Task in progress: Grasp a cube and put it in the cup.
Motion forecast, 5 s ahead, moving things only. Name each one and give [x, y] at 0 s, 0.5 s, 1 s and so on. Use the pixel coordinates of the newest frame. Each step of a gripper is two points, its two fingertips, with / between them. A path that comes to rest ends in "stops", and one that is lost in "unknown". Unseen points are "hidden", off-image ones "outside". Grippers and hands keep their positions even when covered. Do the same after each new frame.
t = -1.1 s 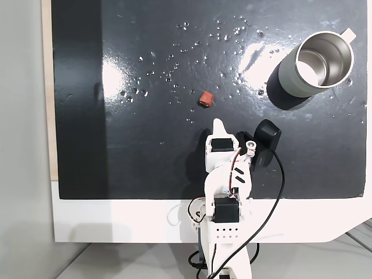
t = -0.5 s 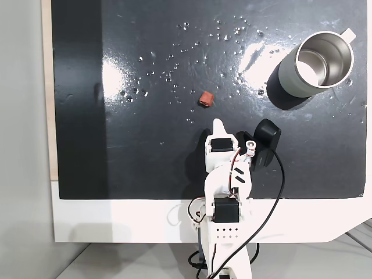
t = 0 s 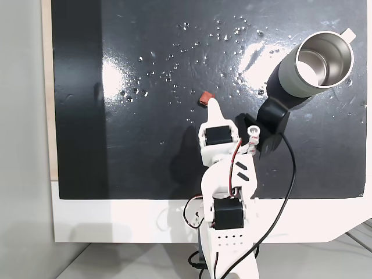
gripper: [214, 99]/[214, 99] [208, 84]/[208, 84] [209, 83]/[209, 83] [211, 90]/[211, 90] [214, 99]/[224, 80] [207, 102]/[215, 82] [210, 108]/[218, 90] [208, 104]/[213, 90] [205, 104]/[207, 97] [199, 90]/[202, 82] [202, 85]/[204, 76]

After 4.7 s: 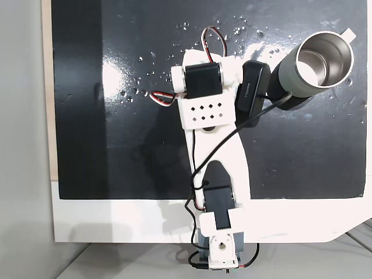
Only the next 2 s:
small red cube: hidden hidden [304, 55] [330, 54] [339, 51]
gripper: [198, 86]/[200, 78] [225, 81]/[228, 73] [297, 64]/[303, 56] [335, 60]/[340, 52] [342, 58]/[348, 51]

